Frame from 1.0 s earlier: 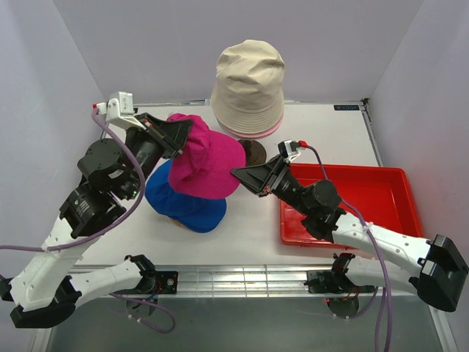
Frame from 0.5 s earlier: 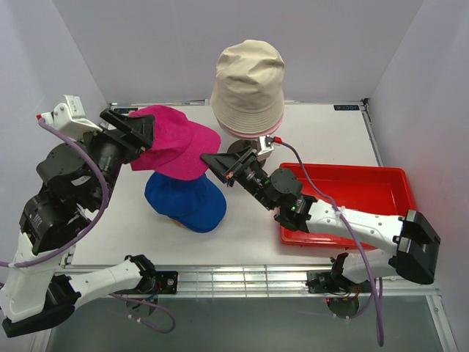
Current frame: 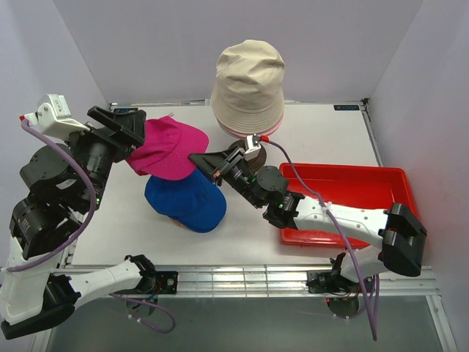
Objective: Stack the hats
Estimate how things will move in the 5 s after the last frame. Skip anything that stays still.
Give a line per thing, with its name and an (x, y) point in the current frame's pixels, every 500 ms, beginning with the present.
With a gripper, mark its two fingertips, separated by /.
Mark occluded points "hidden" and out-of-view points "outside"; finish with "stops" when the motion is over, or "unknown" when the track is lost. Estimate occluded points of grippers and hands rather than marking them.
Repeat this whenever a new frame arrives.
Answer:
magenta baseball cap: (166, 147) (155, 154) (147, 146) (155, 162) (168, 173) (177, 177) (182, 183) (187, 187) (190, 194) stops
robot's left gripper: (124, 121)/(144, 110) (127, 122)/(148, 112) (125, 122)/(146, 111) (126, 122)/(147, 111) (132, 121)/(154, 111) (145, 124)/(168, 116) (155, 128)/(179, 120) (168, 134)/(192, 128) (175, 143)/(199, 137) (171, 154)/(194, 147) (171, 162)/(193, 155)
robot's right gripper: (190, 154)/(190, 154) (174, 162)/(174, 162) (167, 149)/(167, 149) (179, 170)/(179, 170) (199, 179)/(199, 179) (213, 187)/(213, 187) (210, 191)/(210, 191) (215, 196)/(215, 196) (218, 207)/(218, 207) (219, 209)/(219, 209) (220, 210)/(221, 211)

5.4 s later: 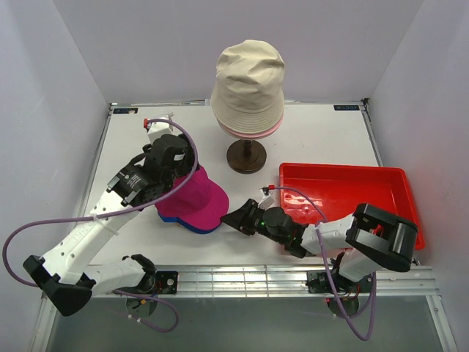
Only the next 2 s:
robot's left gripper: (172, 162)/(193, 156) (170, 162)/(192, 156) (173, 148)/(195, 142) (186, 149)/(207, 145) unknown
robot's right gripper: (221, 217)/(225, 219) (221, 217)/(227, 219) (235, 198)/(248, 200) (281, 174)/(304, 176) unknown

